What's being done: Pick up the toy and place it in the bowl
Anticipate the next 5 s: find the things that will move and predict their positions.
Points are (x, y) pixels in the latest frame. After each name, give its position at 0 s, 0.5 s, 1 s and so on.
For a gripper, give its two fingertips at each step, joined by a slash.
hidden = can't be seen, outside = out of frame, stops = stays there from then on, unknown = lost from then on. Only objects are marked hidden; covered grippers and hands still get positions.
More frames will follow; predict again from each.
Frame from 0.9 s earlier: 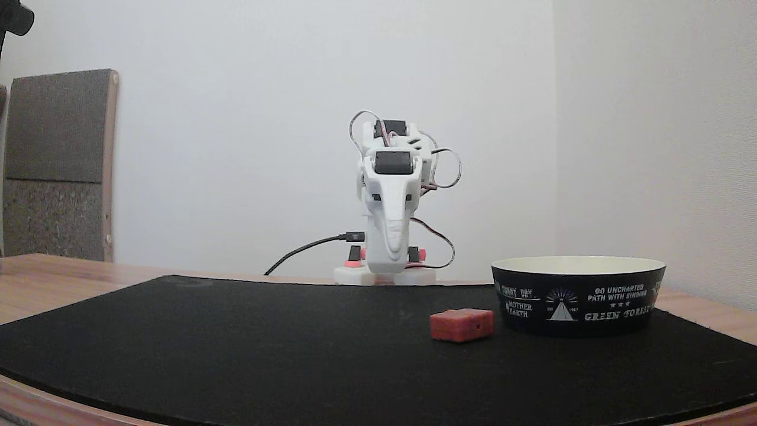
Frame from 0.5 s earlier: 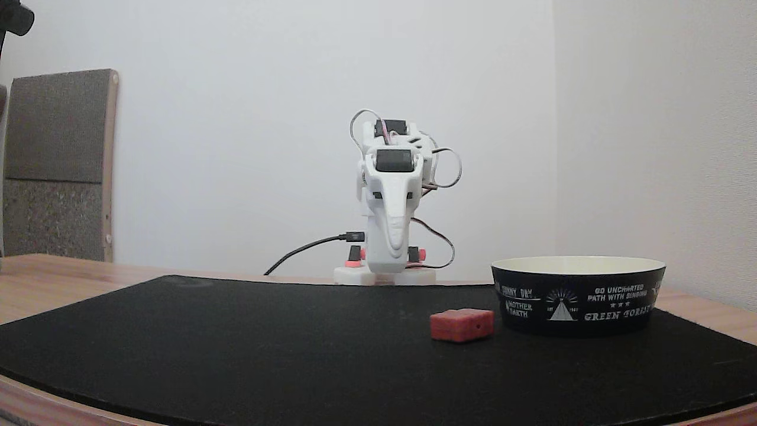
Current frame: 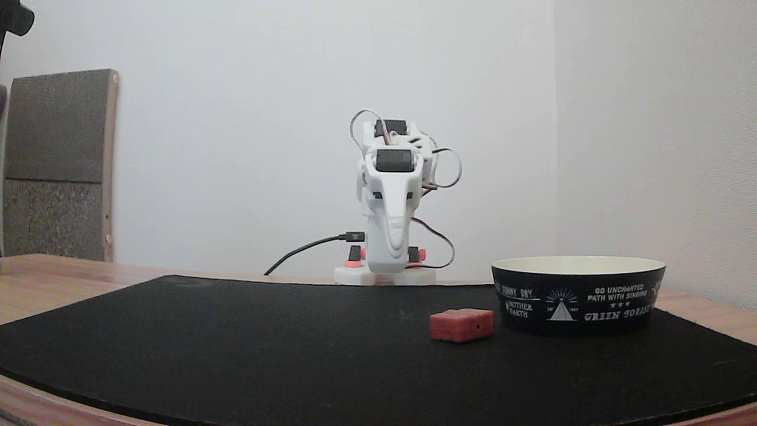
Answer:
red toy block: (461, 325) (461, 325) (461, 325) (461, 325) (461, 325) (463, 325) (464, 325) (466, 282) (543, 209) hidden hidden
white robot gripper: (396, 256)/(395, 259) (399, 193)/(395, 258) (372, 167)/(373, 228) (418, 227)/(396, 246) (446, 313)/(407, 312) (489, 333)/(435, 327) (487, 338)/(449, 327) (483, 295)/(453, 284) (561, 212)/(526, 218) (477, 180)/(457, 202) (444, 211)/(431, 226)

